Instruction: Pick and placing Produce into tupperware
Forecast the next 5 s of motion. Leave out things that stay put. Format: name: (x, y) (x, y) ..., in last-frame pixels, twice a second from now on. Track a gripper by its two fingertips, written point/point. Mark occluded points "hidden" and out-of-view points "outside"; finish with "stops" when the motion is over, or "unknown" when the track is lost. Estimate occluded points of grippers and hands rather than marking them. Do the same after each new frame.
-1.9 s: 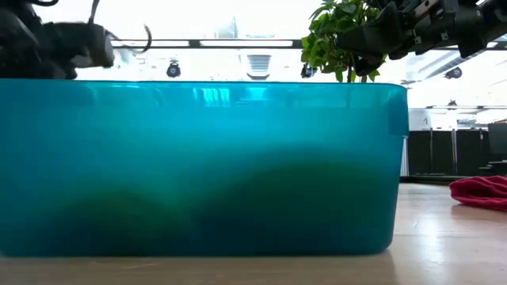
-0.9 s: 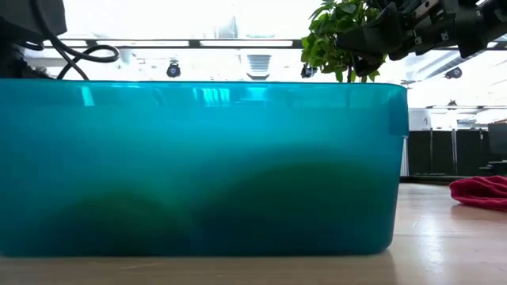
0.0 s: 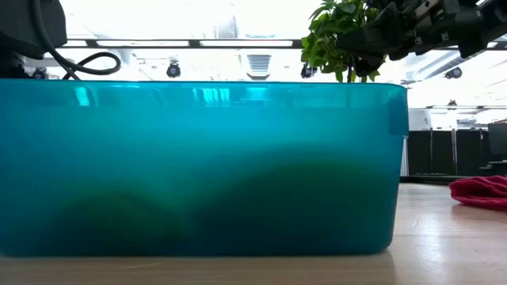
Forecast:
round pink felt fruit: hidden hidden hidden hidden hidden hidden hidden (29, 88) (39, 74) (53, 59) (80, 52)
robot's left gripper: outside outside outside (20, 168)/(11, 168) (27, 126)/(15, 122) (30, 114)/(16, 110) (35, 97)/(19, 92) (36, 92)/(20, 86) (46, 70)/(29, 63) (62, 44)/(43, 37) (91, 54)/(75, 49)

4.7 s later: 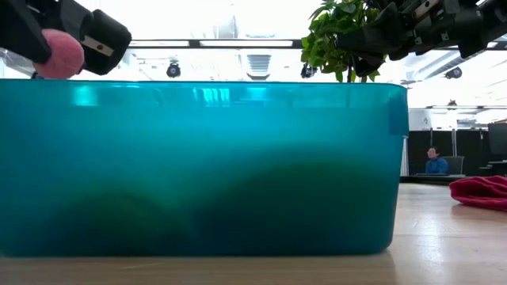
round pink felt fruit: (59, 54) (91, 51) (118, 67) (132, 83) hidden hidden hidden hidden hidden hidden hidden
robot's left gripper: (67, 52)/(49, 46) (100, 38)/(85, 33) (140, 77)/(128, 76) (147, 78)/(136, 76) (147, 79)/(134, 77) (160, 79)/(122, 73) (133, 83)/(98, 68) (75, 102)/(31, 70) (18, 126)/outside outside outside

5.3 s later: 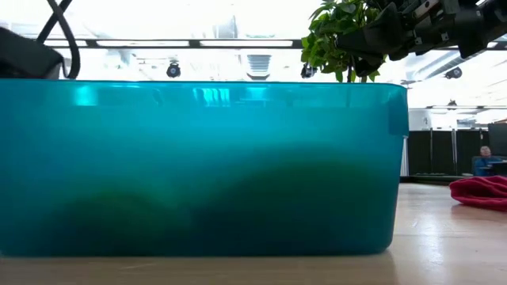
pink felt fruit piece: hidden hidden hidden hidden hidden hidden hidden (152, 22) (148, 49) (137, 49) hidden
robot's left gripper: outside outside outside outside outside outside outside (167, 27)/(161, 22) (156, 54)/(151, 51) (149, 52)/(139, 46) (133, 49)/(89, 24)

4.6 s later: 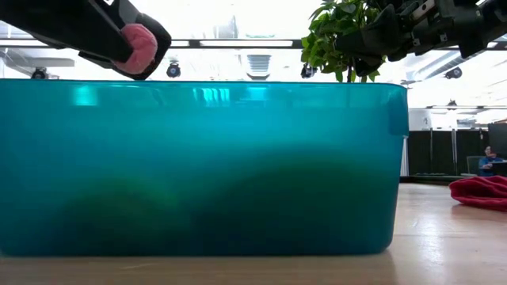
robot's left gripper: (146, 51)/(135, 45) (129, 46)/(68, 11) outside outside outside outside outside outside outside outside outside

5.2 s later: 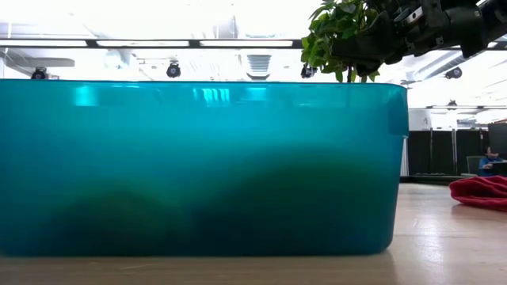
robot's right gripper: (330, 51)/(330, 51) (330, 51)/(330, 51) (330, 51)/(330, 51) (329, 52)/(329, 52) (329, 52)/(329, 52) (329, 52)/(329, 52) (328, 43)/(328, 43) (321, 12)/(321, 12) (317, 30)/(317, 30) stops

